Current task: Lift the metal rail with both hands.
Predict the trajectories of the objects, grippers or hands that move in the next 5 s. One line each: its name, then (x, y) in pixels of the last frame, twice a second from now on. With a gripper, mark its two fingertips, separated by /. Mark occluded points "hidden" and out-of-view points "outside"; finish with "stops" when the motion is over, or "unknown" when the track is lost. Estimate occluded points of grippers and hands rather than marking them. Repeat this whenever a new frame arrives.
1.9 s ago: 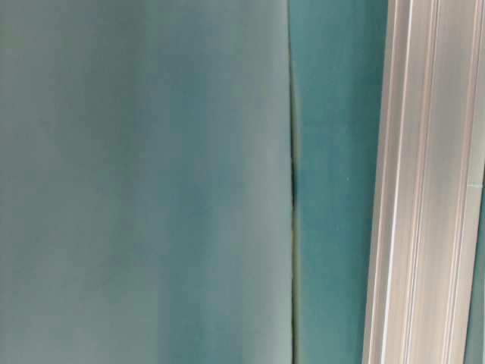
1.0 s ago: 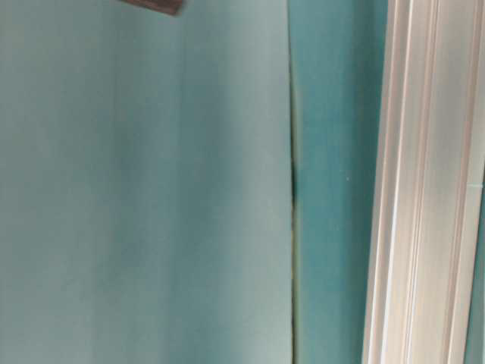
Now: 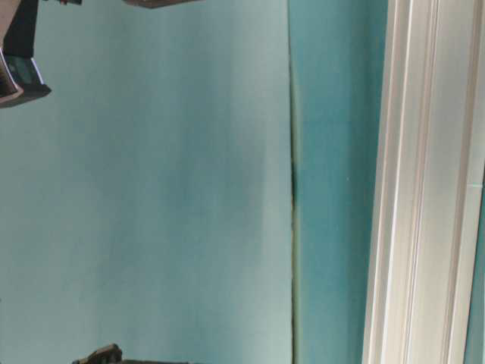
silver metal rail: (429, 184) (429, 184) (429, 184) (429, 184) (429, 184) (429, 184) (429, 184) (429, 184) (429, 184) (414, 185) (348, 188)
left gripper: outside outside (239, 362)/(231, 360) (240, 360)/(231, 358) (268, 360)/(259, 358) (330, 358)/(320, 357) (388, 362)/(365, 345) (409, 362)/(383, 342) (415, 362)/(393, 345) (395, 361)/(380, 353) (321, 362)/(310, 359)

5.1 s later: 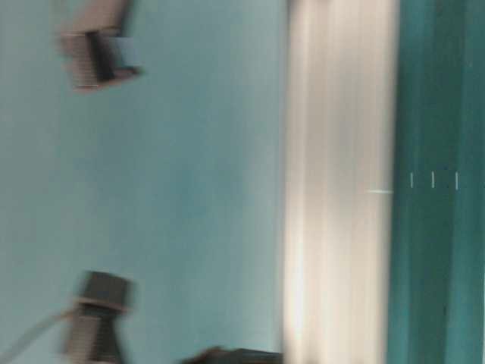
silver metal rail: (339, 188) (170, 184) (85, 183) (50, 182) (87, 183) (211, 182) (354, 179) (402, 189) (420, 189) (425, 187) (428, 185)
left gripper: (311, 362)/(299, 360) (178, 362)/(167, 362) outside outside outside outside (349, 362)/(337, 359) outside outside outside outside

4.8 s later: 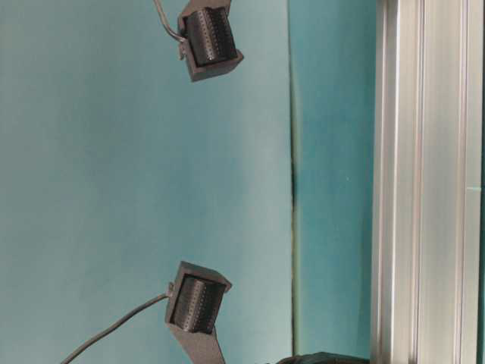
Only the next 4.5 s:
left gripper: outside outside outside (403, 362)/(392, 361) (331, 361)/(323, 361) (216, 359)/(210, 362) (167, 360)/(161, 362) outside outside outside
right gripper: outside outside outside outside outside (235, 33)/(228, 43) (155, 34)/(149, 39) (101, 33)/(94, 37) outside outside

